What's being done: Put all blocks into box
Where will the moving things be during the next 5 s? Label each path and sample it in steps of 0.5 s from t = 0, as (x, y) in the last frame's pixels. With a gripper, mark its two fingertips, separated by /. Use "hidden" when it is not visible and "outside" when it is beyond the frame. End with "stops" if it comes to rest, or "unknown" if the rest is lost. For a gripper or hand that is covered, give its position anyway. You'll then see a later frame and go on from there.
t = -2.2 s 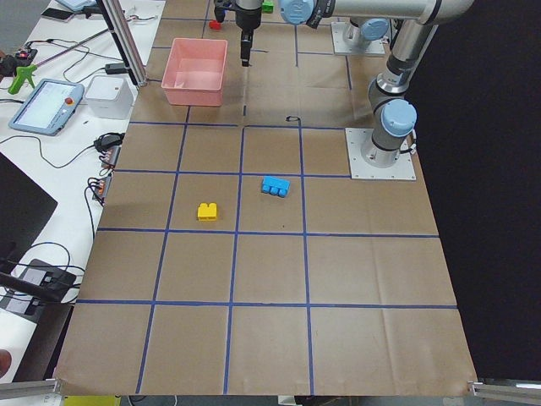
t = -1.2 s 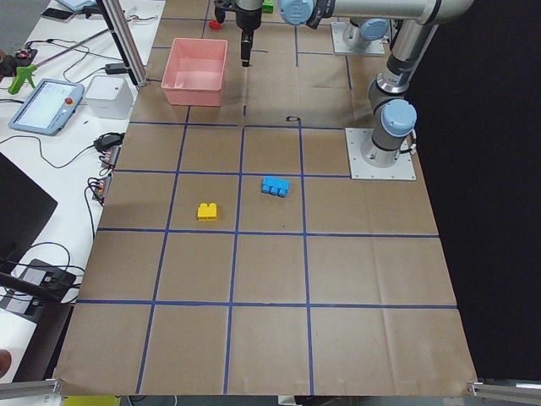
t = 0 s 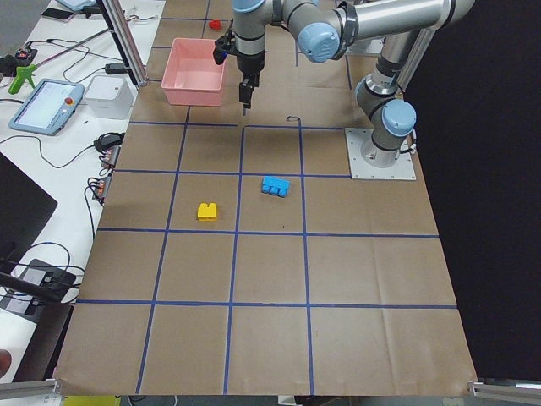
robot's left gripper: (248, 108)/(255, 88) (270, 141)/(280, 119) (274, 161)/(280, 137) (263, 170)/(267, 147) (263, 181)/(267, 160) (266, 188)/(271, 168) (269, 195)/(274, 175) (272, 197)/(277, 178) (272, 195)/(276, 182) (272, 193)/(274, 186) (271, 188)/(272, 187)
robot's right gripper: outside outside outside outside outside outside (266, 4)/outside (268, 9)/(269, 0) stops

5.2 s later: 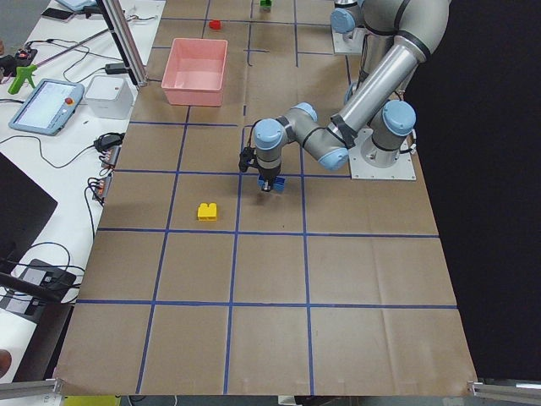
blue block: (271, 183) (258, 168) (244, 154) (217, 126) (196, 99) (189, 74) (191, 66) (194, 72) (195, 81) (195, 90) hidden
green block: (265, 2) hidden hidden hidden (195, 64) (194, 73) (194, 80) stops
robot's left gripper: (270, 187)/(271, 186) (262, 182)/(262, 181) (243, 160)/(244, 159) (220, 132)/(221, 131) (193, 106)/(194, 105) (189, 82)/(189, 81) (196, 62)/(196, 61) (196, 67)/(196, 65) (191, 68)/(189, 55) (186, 75)/(186, 58) (187, 128)/(191, 108)
robot's right gripper: (268, 4)/outside outside outside (202, 17)/(196, 13) (198, 38)/(192, 35) (200, 37)/(191, 31) (200, 6)/outside outside (210, 13)/(210, 4) (213, 27)/(214, 18) (219, 31)/(219, 22)

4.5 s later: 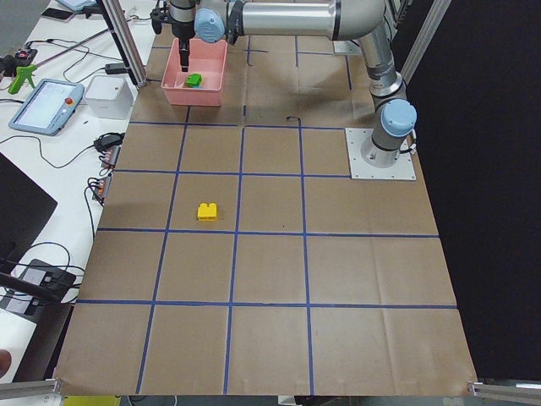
yellow block: (207, 211) (207, 211) (207, 211) (207, 211) (207, 211) (207, 212) (207, 213) (204, 196) (200, 174) (199, 128) (199, 75)
red block: hidden (215, 25) (209, 20) (199, 12) (189, 4) (186, 25) (184, 50) hidden hidden hidden (207, 84)
robot's left gripper: (186, 73)/(185, 56) (187, 124)/(190, 104) (194, 180)/(199, 157) (201, 213)/(203, 191) (213, 221)/(213, 199) (212, 224)/(212, 202) (210, 222)/(210, 204) (208, 217)/(208, 203) (203, 188)/(204, 173) (192, 132)/(193, 118) (199, 74)/(198, 62)
robot's right gripper: (213, 26)/(213, 18) (219, 31)/(219, 23) (218, 28)/(218, 25) (212, 5)/(212, 0) (195, 6)/(193, 2) (188, 46)/(186, 43) (188, 61)/(186, 57) (194, 57)/(190, 49) (202, 31)/(200, 22) outside outside

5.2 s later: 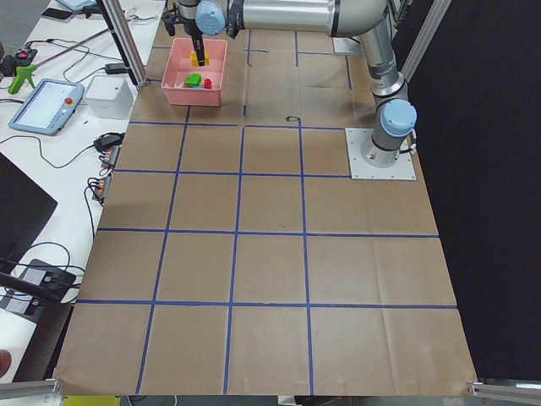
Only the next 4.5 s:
yellow block: (200, 58) (196, 69) (194, 80) (194, 87) stops
robot's left gripper: (203, 66)/(200, 56) (199, 75)/(196, 65) (196, 81)/(193, 69) (199, 68)/(196, 52) (223, 70)/(224, 54) (248, 70)/(252, 53) (252, 71)/(255, 54) (249, 73)/(251, 56) stops

